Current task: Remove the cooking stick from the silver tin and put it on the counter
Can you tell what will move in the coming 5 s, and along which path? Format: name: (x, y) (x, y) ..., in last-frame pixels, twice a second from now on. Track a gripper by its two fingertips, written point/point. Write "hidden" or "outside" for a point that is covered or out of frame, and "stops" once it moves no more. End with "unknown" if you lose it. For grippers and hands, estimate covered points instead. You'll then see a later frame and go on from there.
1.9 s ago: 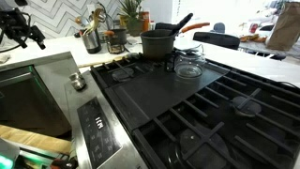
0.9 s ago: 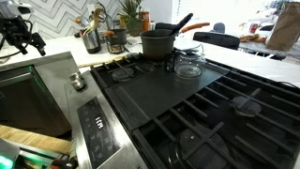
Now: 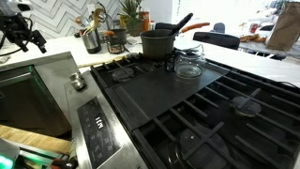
gripper: (45, 53)/(28, 52) (54, 33)/(40, 31) (70, 22)/(62, 19) (81, 13)/(75, 11) (81, 13)/(75, 10) (85, 15)/(81, 11) (91, 22)/(87, 17) (93, 22)/(91, 18) (95, 22)/(94, 19) stops

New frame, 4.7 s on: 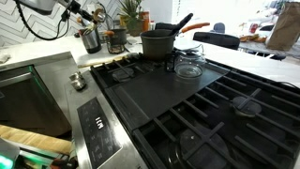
wooden slotted spatula: (95, 29) (93, 25) (90, 21) (89, 18) (87, 15) (81, 11) (78, 12) (77, 14) (77, 18) (82, 27) (86, 35)
gripper: (97, 22)/(97, 22) (95, 18)/(95, 17) (91, 9)/(91, 8) (89, 5)/(89, 5) (86, 0)/(87, 0) outside outside outside (85, 11)/(87, 12) (90, 21)/(92, 22) (91, 26)/(92, 27)

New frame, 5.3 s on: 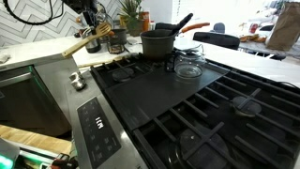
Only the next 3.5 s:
wooden slotted spatula: (89, 39) (96, 46) (102, 52) (105, 56) stops
gripper: (95, 34)/(96, 35) (102, 43)/(104, 44) (108, 48)/(109, 49) (112, 51)/(113, 52) (111, 48)/(114, 51) (106, 35)/(109, 40) (103, 19)/(102, 27) (102, 6)/(97, 14)

